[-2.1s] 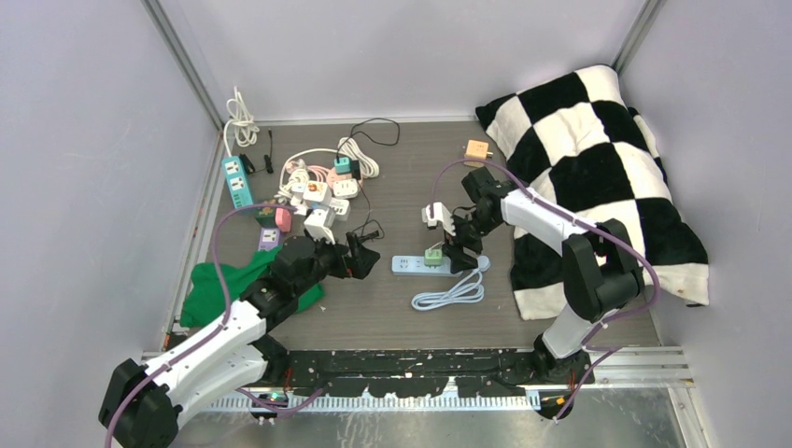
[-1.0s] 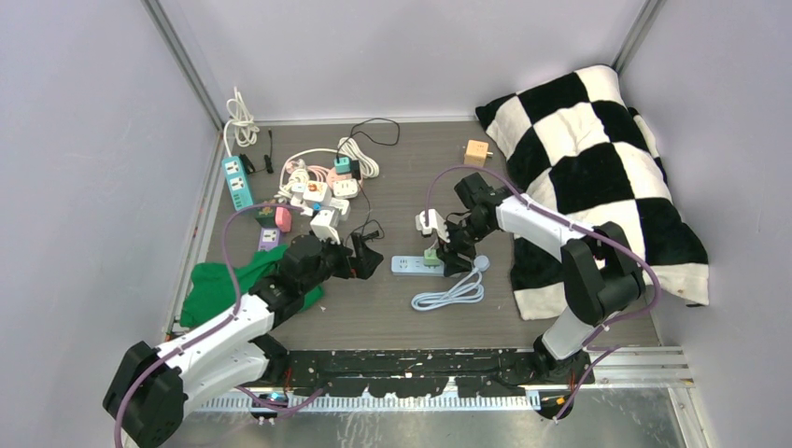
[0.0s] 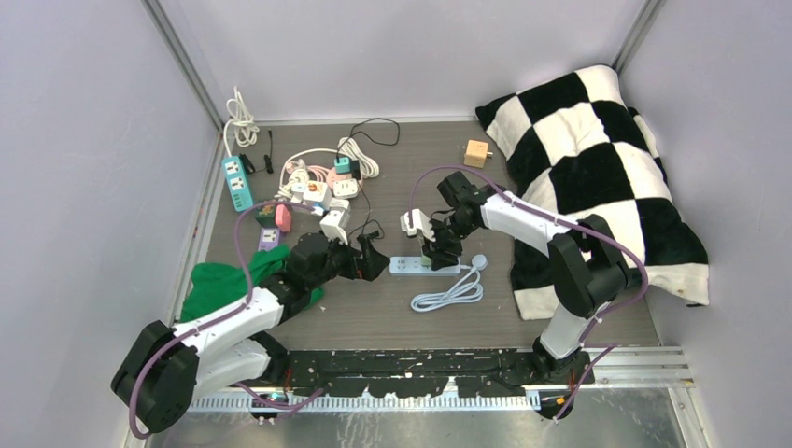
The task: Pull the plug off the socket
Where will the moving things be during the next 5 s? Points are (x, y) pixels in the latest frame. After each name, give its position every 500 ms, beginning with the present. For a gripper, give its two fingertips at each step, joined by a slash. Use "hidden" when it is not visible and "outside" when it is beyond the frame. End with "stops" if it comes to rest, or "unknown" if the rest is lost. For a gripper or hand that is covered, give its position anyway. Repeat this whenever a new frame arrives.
light blue power strip: (424, 265) (424, 269) (428, 273) (434, 270) (435, 274) (437, 278) (438, 280) (438, 282) (439, 284) stops
small light green plug: (429, 259) (429, 260) (432, 262) (439, 259) (440, 262) (442, 265) (442, 268) (441, 271) stops
robot's left gripper: (361, 253)/(388, 258) (365, 256)/(390, 268) (374, 254)/(397, 259) (383, 249)/(402, 266) (404, 268)/(412, 301) (410, 265)/(419, 294) (411, 277)/(416, 291) stops
robot's right gripper: (432, 269)/(429, 254) (432, 265)/(430, 256) (436, 267)/(433, 258) (443, 264)/(440, 254) (445, 272)/(442, 263) (445, 273)/(442, 264) (444, 275)/(442, 265) (445, 274)/(443, 265) (445, 281)/(442, 271) (445, 281)/(443, 271) (449, 273)/(448, 264)

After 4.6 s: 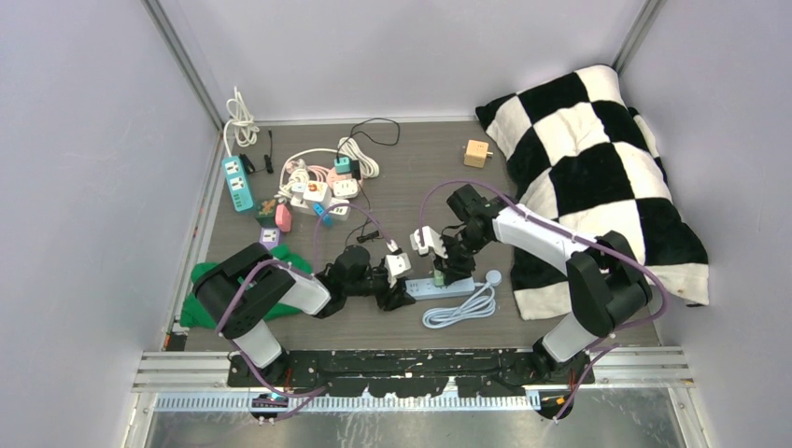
small light green plug: (441, 276) (441, 277) (443, 273) (442, 273) (443, 273) (444, 273) (443, 274) (450, 262) (475, 201) hidden hidden
robot's right gripper: (444, 284)/(442, 274) (449, 273)/(448, 264) (444, 284)/(442, 274) (447, 281)/(445, 272) (449, 275)/(447, 266) (445, 285)/(442, 275) (454, 274)/(453, 265) (452, 273)/(451, 265) (474, 205)/(480, 200) (496, 173)/(506, 171) (498, 168)/(508, 165)

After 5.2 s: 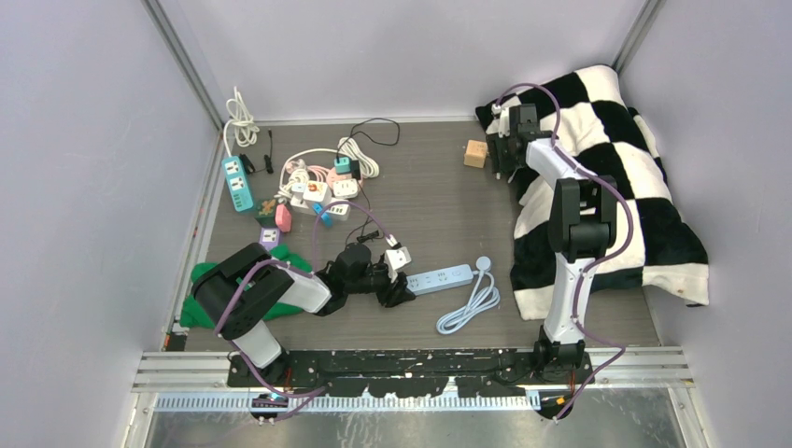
light blue power strip: (438, 278) (438, 278) (438, 278) (438, 278) (438, 278) (438, 278) (439, 278) (442, 261) (447, 233) (484, 237) (512, 234)
robot's left gripper: (409, 280)/(415, 293) (409, 279)/(415, 293) (410, 279)/(415, 292) (410, 279)/(415, 292) (410, 279)/(416, 292) (410, 279)/(415, 292) (408, 277)/(415, 291) (400, 254)/(418, 282) (372, 238)/(398, 263) (354, 223)/(386, 241) (347, 223)/(380, 235)
robot's right gripper: (493, 170)/(512, 165) (487, 167)/(511, 160) (472, 251)/(468, 225) (459, 284)/(450, 259) (450, 286)/(443, 262) (451, 287)/(445, 268) (449, 285)/(444, 269) (450, 281)/(447, 266) (455, 246)/(458, 232) (483, 248)/(495, 240) (511, 245)/(529, 245)

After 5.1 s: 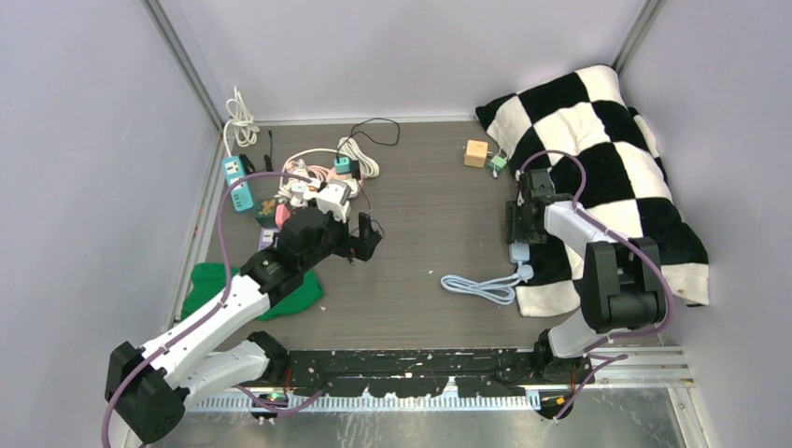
light blue power strip: (517, 231) (506, 216) (476, 177) (433, 141) (420, 137) stops
robot's left gripper: (347, 225)/(380, 236) (340, 228)/(373, 236) (324, 205)/(358, 205) (320, 206)/(355, 205) (316, 215)/(350, 211) (319, 217)/(353, 212) (311, 212)/(346, 206) (269, 216)/(307, 214) (250, 239)/(285, 237) (260, 232)/(287, 233) (255, 235)/(280, 237)
robot's right gripper: (511, 242)/(529, 243) (501, 228)/(518, 230) (468, 167)/(482, 163) (420, 135)/(429, 124) (419, 150)/(430, 141) (418, 153)/(441, 137) (432, 189)/(447, 171) (436, 233)/(448, 220) stops

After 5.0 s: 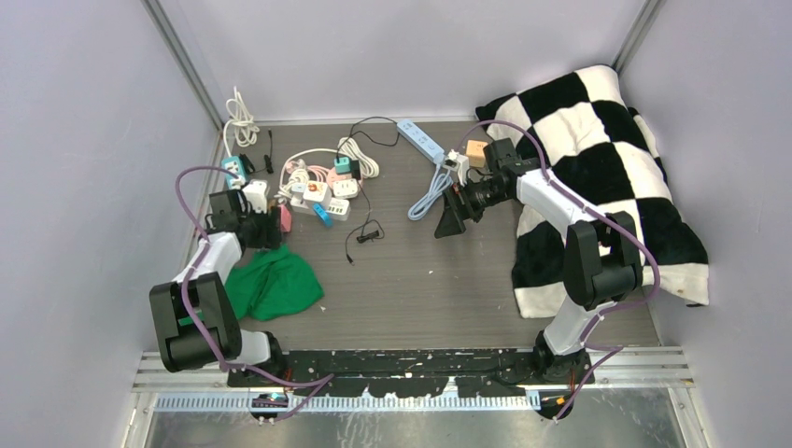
purple power strip: hidden hidden hidden (258, 224) (253, 215) (248, 197) (251, 189) (262, 172) (320, 161) (421, 189) (457, 238)
dark green cube adapter: (266, 214) hidden hidden (263, 196) (255, 185) (245, 168) (249, 163) (257, 143) (320, 129) (427, 162) (469, 221)
pink plug: (283, 219) (285, 219) (288, 217) (279, 200) (271, 189) (263, 167) (266, 161) (275, 140) (334, 131) (438, 170) (475, 235)
robot's left gripper: (255, 236)/(280, 238) (261, 242)/(286, 249) (265, 237)/(281, 242) (249, 219)/(267, 222) (240, 212)/(260, 213) (237, 193)/(256, 191) (237, 185)/(257, 181) (241, 166)/(259, 162) (300, 152)/(317, 153) (408, 178)/(423, 186) (442, 226)/(453, 240)
robot's right gripper: (436, 235)/(448, 222) (437, 235)/(449, 222) (438, 234)/(451, 221) (439, 233)/(452, 221) (439, 233)/(452, 221) (440, 235)/(453, 223) (440, 235)/(453, 224) (440, 235)/(453, 224) (450, 226)/(463, 217) (485, 206)/(501, 202) (489, 203)/(506, 201)

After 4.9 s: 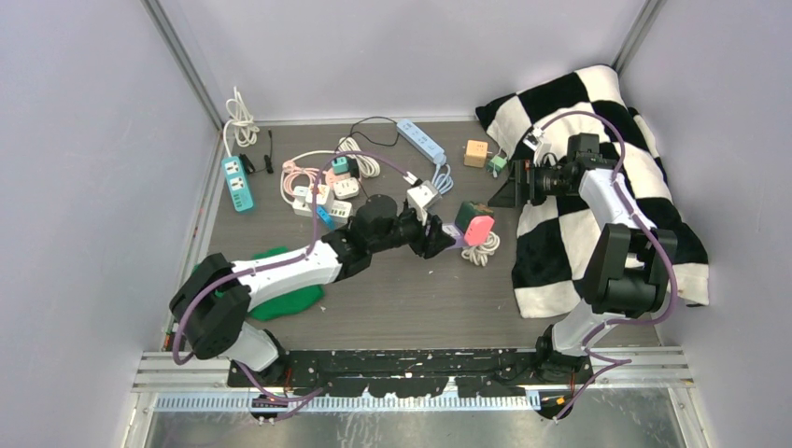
purple power strip: (460, 235) (436, 260) (422, 278) (401, 266) (398, 263) stops
dark green cube adapter: (471, 218) (451, 244) (435, 262) (411, 241) stops
pink plug: (479, 230) (452, 265) (437, 283) (422, 255) stops
robot's left gripper: (442, 225)/(453, 238) (422, 256)/(430, 273) (409, 274)/(417, 289) (389, 259)/(404, 268) (387, 257)/(406, 267) (377, 260)/(404, 275) (372, 250)/(398, 257) (382, 253)/(401, 258) (387, 252)/(405, 256) (392, 250)/(406, 253) (402, 249)/(415, 252)
robot's right gripper: (489, 203)/(506, 201) (488, 207)/(505, 205) (483, 214)/(499, 211) (471, 223)/(486, 217) (451, 259)/(459, 244) (448, 258)/(457, 243) (444, 245)/(455, 235) (442, 237)/(444, 237) (428, 224)/(430, 224) (426, 227)/(427, 226) (423, 233)/(425, 232)

